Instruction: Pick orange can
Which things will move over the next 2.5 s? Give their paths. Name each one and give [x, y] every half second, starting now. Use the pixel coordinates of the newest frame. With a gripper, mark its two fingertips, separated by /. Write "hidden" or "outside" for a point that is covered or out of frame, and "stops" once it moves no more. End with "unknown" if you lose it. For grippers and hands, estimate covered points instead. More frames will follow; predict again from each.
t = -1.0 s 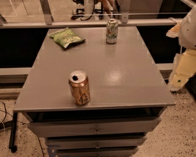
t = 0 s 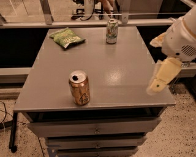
robot gripper: [149, 92]/[151, 44] [120, 99]/[125, 55] [93, 105]/[100, 63] [75, 106]/[84, 67] [72, 99]/[79, 73] [74, 92]/[78, 77]

